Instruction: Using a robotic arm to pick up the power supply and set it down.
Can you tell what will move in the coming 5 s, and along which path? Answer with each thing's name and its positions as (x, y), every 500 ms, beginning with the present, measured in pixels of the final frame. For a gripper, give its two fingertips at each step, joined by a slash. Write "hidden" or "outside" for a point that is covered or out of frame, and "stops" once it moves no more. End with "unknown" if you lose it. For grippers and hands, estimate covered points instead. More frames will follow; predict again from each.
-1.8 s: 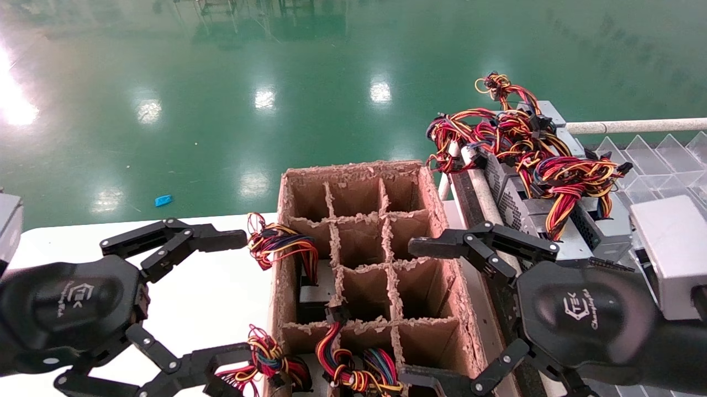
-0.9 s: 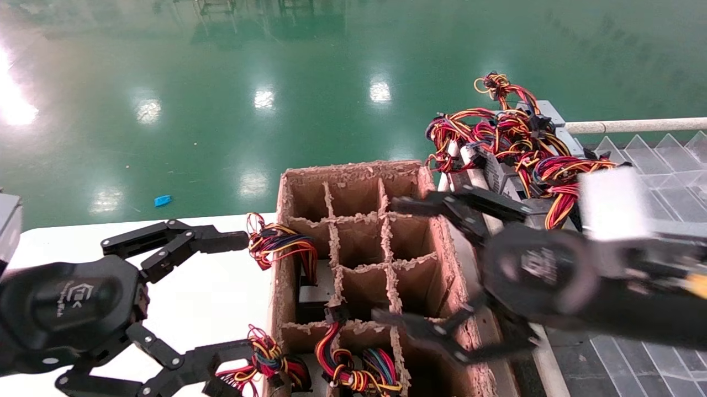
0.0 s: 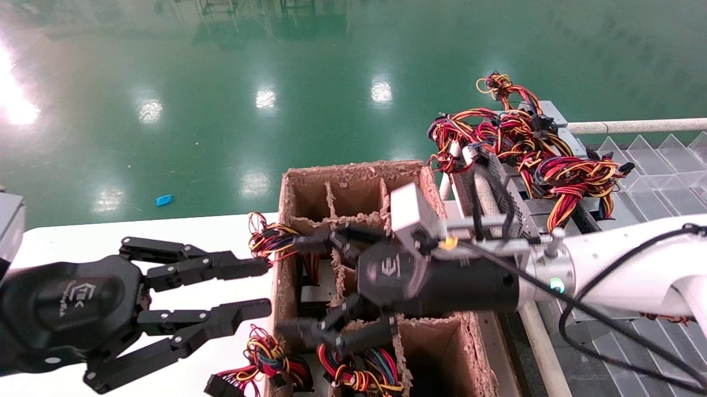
grey power supply with coloured cables: (296, 385) (296, 385) (296, 385) (296, 385) (295, 384) (295, 378) (296, 307) (298, 243) (314, 220) (342, 156) (405, 104)
robot's left gripper: (266, 315)/(264, 267) (269, 296)/(268, 283) stops
robot's right gripper: (280, 350)/(289, 279) outside/(260, 339) outside/(258, 362) outside/(264, 367) outside/(258, 387) (251, 372)/(252, 353) (248, 270)/(251, 255) (247, 180)/(250, 166) (284, 135)/(283, 121) (320, 72)/(316, 57) outside

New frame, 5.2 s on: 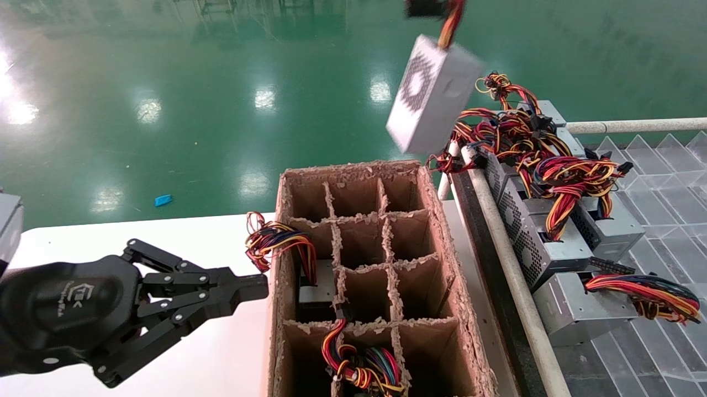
grey power supply with coloured cables: (434, 86) (539, 29) (613, 71) (635, 73) (621, 110) (614, 126) (615, 122) (592, 124) (592, 129) (590, 128) (584, 128)
robot's right gripper: outside outside outside outside (643, 32)/(646, 21) (619, 61)/(621, 52) (625, 60)/(628, 51) (589, 68)/(591, 59) (582, 70)/(585, 62) (576, 55)/(583, 41) (548, 5)/outside

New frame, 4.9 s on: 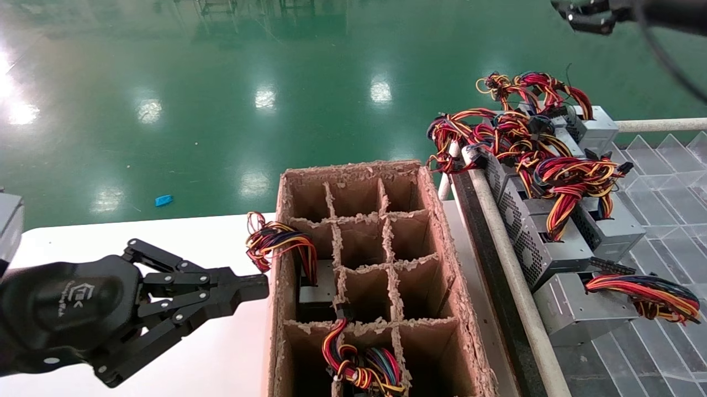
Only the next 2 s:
robot's left gripper: (269, 292)/(269, 287) (269, 292)/(269, 287) (269, 293)/(269, 286) (268, 306)/(267, 274) (260, 330)/(258, 256)
robot's right gripper: (553, 14)/outside (504, 23)/outside (447, 82)/(481, 43) (418, 154)/(443, 106) (407, 281)/(419, 206)

